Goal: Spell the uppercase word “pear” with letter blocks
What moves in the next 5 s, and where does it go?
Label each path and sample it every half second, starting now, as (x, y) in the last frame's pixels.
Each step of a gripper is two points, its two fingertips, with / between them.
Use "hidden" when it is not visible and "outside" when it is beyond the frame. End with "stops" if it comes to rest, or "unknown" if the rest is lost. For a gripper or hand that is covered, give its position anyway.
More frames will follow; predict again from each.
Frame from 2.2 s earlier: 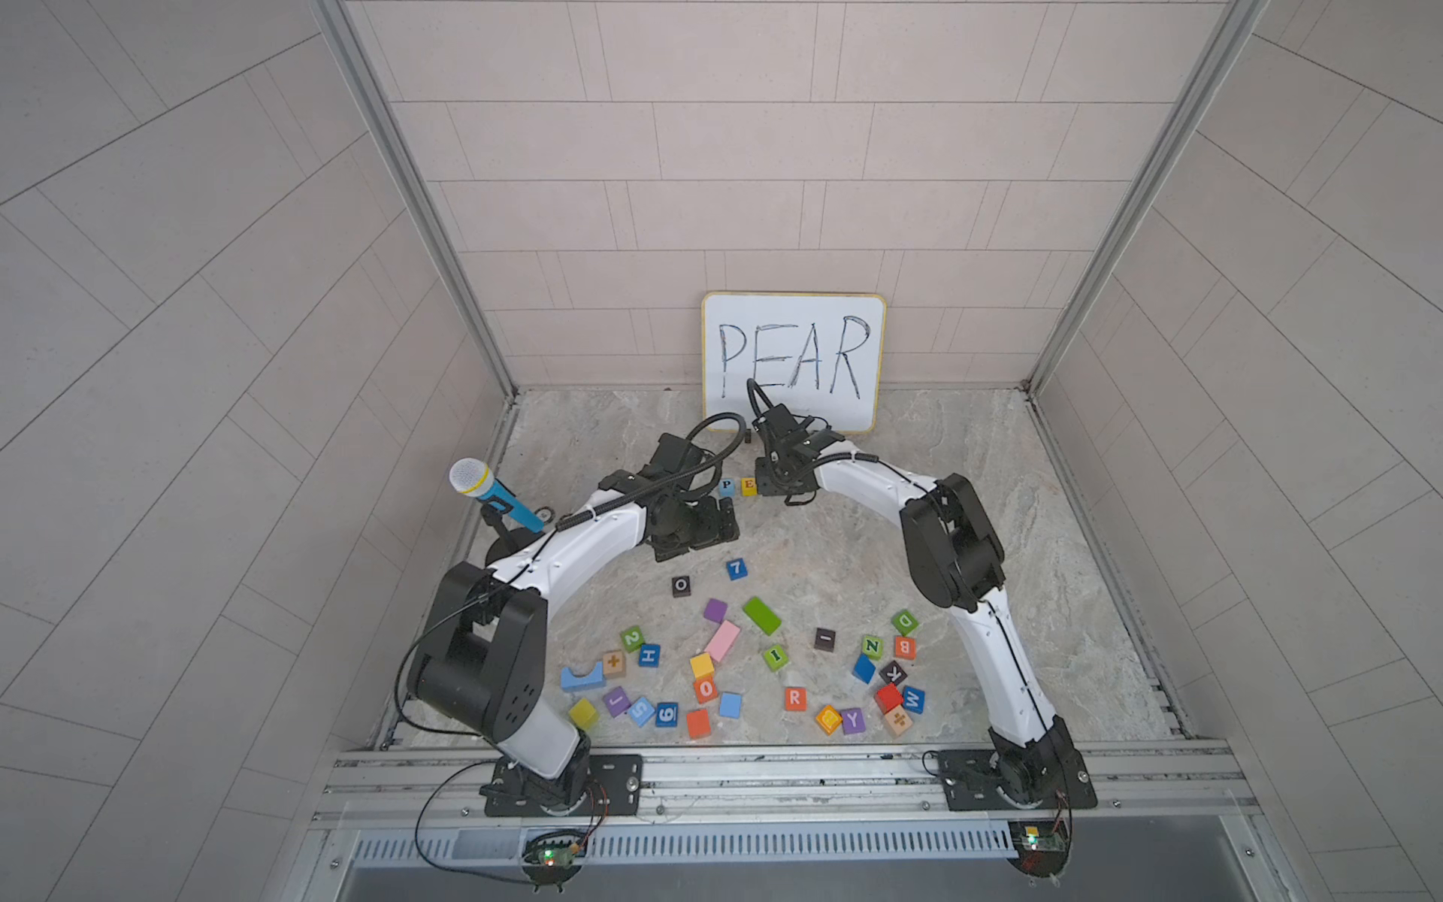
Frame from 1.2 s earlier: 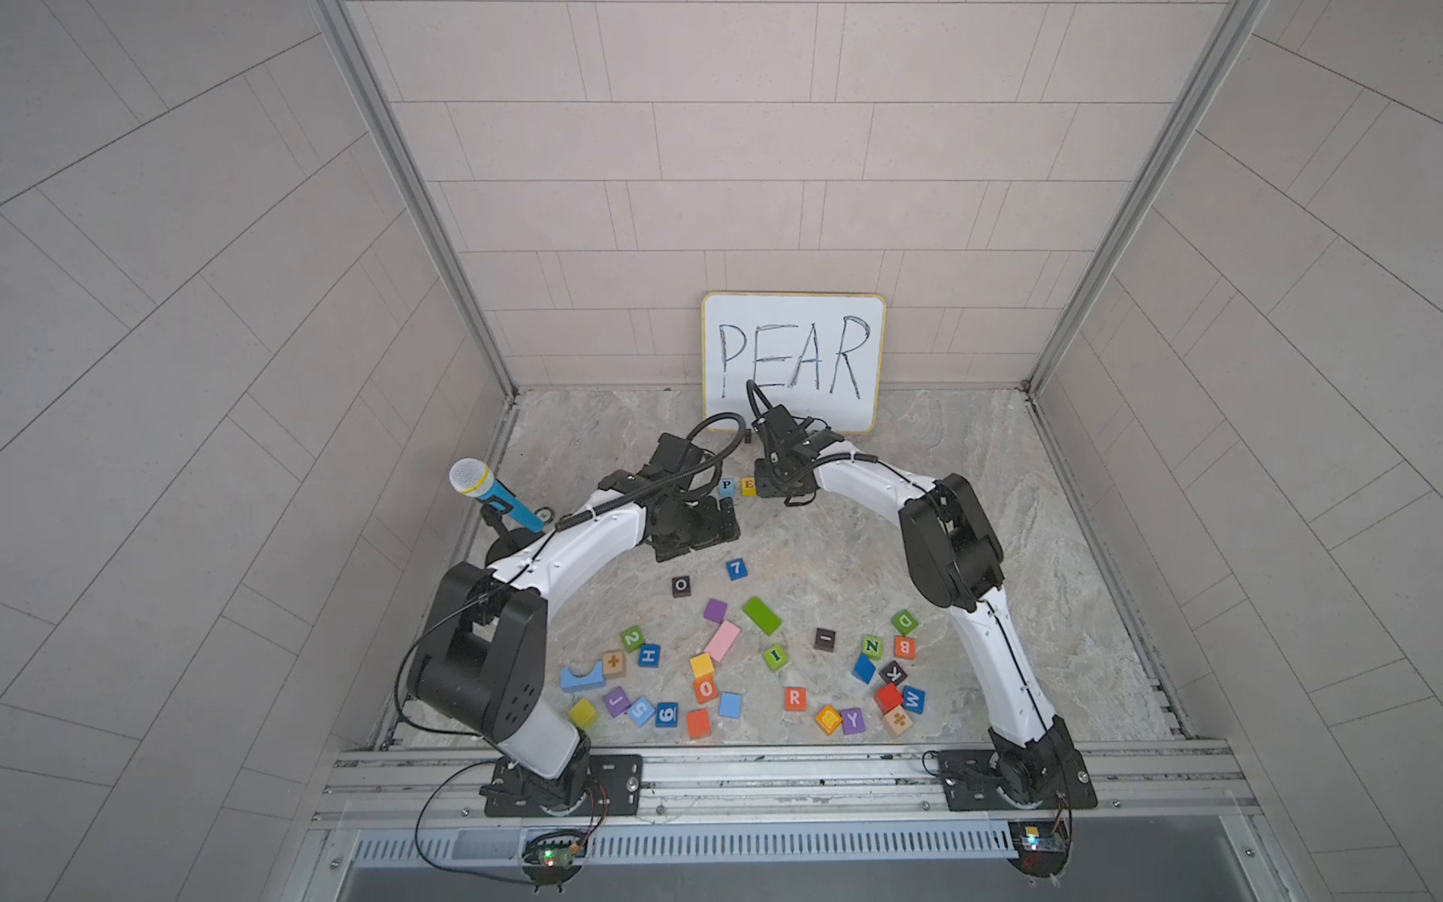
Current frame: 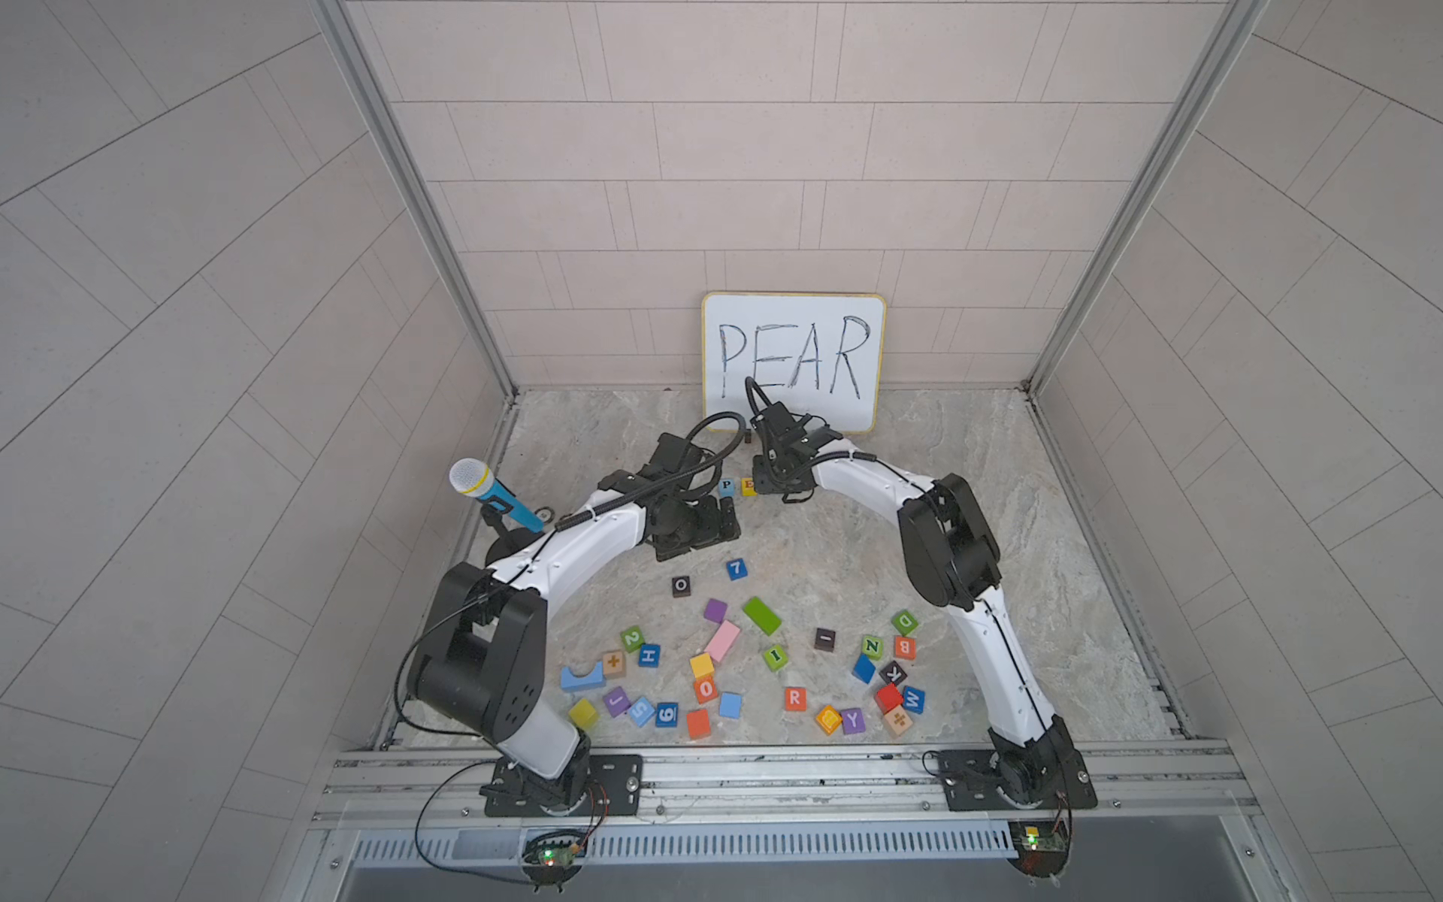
left gripper: (685, 543)/(721, 534) (685, 543)/(721, 534) (685, 543)/(721, 534) (685, 544)/(721, 535) (681, 555)/(717, 546) (683, 589)/(721, 581) (685, 599)/(723, 592) (688, 598)/(726, 591) (665, 629)/(705, 621) (656, 640)/(697, 631) (655, 643)/(695, 633)
right gripper: (762, 485)/(785, 485) (762, 485)/(785, 485) (762, 485)/(785, 485) (761, 484)/(788, 484) (780, 488)/(807, 487) (848, 558)/(877, 557) (886, 604)/(913, 600) (872, 636)/(897, 642) (828, 689)/(853, 703) (806, 703)/(833, 720) (803, 698)/(830, 713)

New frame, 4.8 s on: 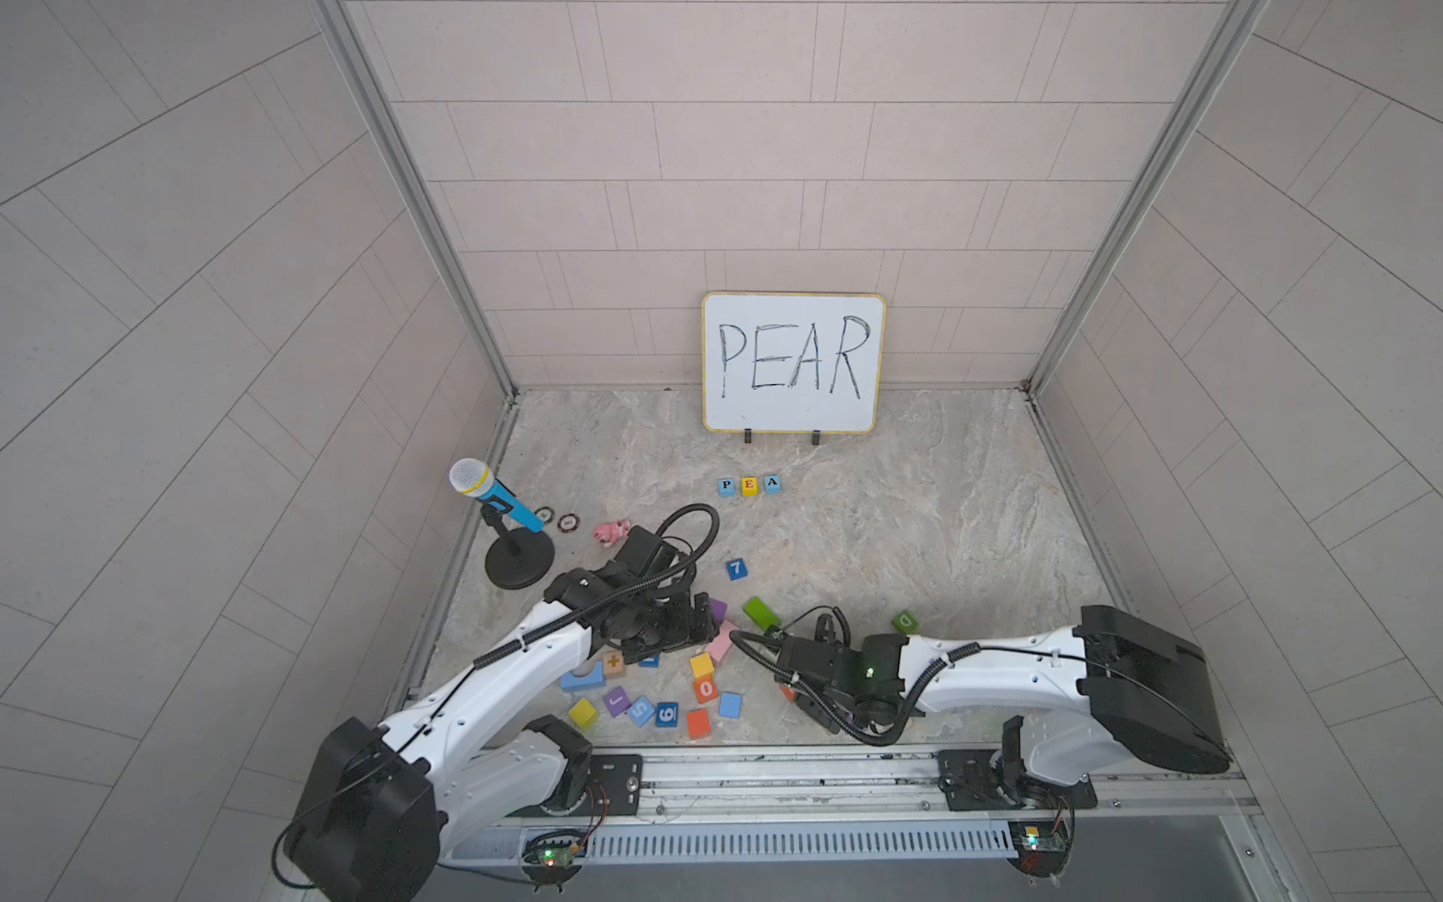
left gripper: (656, 640)/(697, 631) (652, 647)/(692, 636) (652, 647)/(691, 636) (652, 647)/(690, 636) (652, 647)/(690, 636) (652, 647)/(692, 636) (661, 636)/(701, 625) (683, 601)/(721, 586) (701, 580)/(736, 564) (708, 565)/(742, 549) (706, 557)/(740, 541)
right gripper: (805, 697)/(832, 713) (800, 699)/(827, 715) (788, 694)/(815, 710) (781, 692)/(809, 706) (784, 694)/(808, 706) (790, 684)/(813, 695) (808, 630)/(830, 638) (806, 564)/(829, 565) (800, 524)/(822, 524) (793, 501)/(816, 501) (789, 493)/(811, 493)

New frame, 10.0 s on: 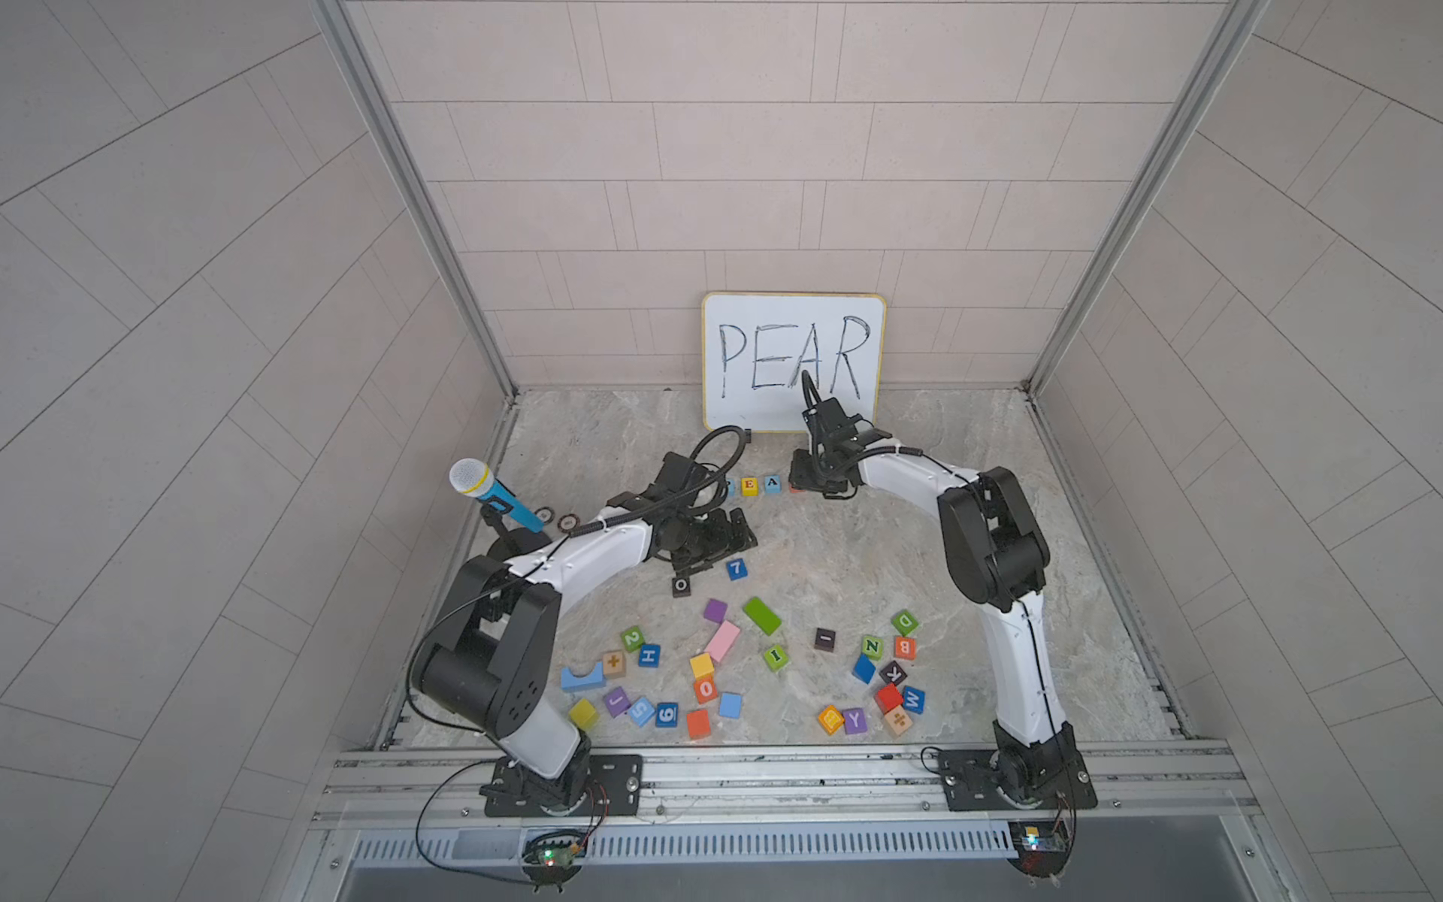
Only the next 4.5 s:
left gripper: (703, 559)/(737, 543) (703, 559)/(737, 543) (703, 559)/(737, 543) (703, 559)/(737, 543) (691, 555)/(726, 542) (652, 525)/(686, 521) (602, 488)/(635, 487) (587, 485)/(618, 484) (578, 493)/(609, 493) (568, 494)/(598, 494)
right gripper: (807, 483)/(821, 485) (807, 483)/(818, 485) (807, 483)/(816, 485) (805, 483)/(814, 485) (828, 478)/(837, 480) (886, 483)/(895, 483) (935, 490)/(944, 490) (959, 494)/(968, 494) stops

